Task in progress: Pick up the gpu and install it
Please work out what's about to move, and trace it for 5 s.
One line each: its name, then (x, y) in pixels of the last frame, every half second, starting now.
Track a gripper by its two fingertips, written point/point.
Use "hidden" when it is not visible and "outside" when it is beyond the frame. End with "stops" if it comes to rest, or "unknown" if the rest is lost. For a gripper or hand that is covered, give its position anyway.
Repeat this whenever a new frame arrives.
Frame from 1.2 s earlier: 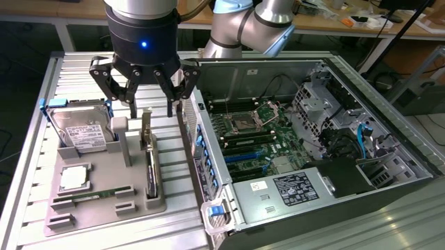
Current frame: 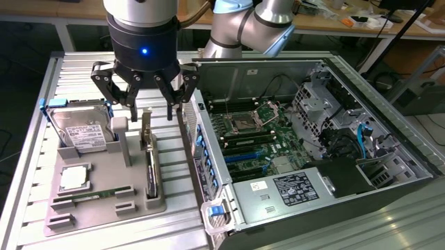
gripper: (168, 116)/(137, 117) (168, 117)/(137, 118) (168, 118)/(137, 119) (168, 119)/(137, 120) (168, 120)/(137, 122) (168, 121)/(138, 123) (168, 124)/(138, 126) (167, 130)/(137, 132) (165, 135)/(136, 137) (165, 137)/(136, 138) (165, 139)/(136, 141)

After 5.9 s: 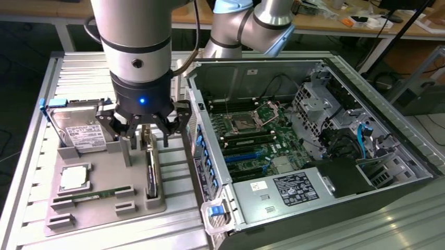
gripper: (165, 142)/(136, 144) (164, 144)/(136, 146) (164, 146)/(136, 148) (164, 146)/(136, 148) (164, 147)/(136, 149) (164, 149)/(136, 152) (164, 151)/(137, 154) (164, 153)/(137, 156) (163, 155)/(137, 157) (163, 157)/(136, 159) (163, 159)/(136, 162)

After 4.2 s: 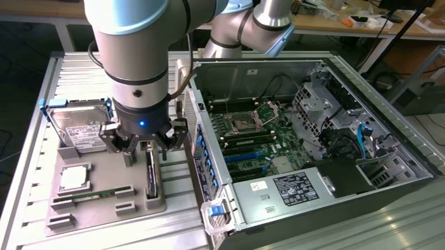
gripper: (163, 156)/(137, 158) (163, 158)/(136, 160) (163, 160)/(137, 162) (163, 162)/(137, 164) (163, 163)/(137, 166) (163, 163)/(137, 166) (158, 164)/(142, 166) (155, 165)/(146, 166) stops

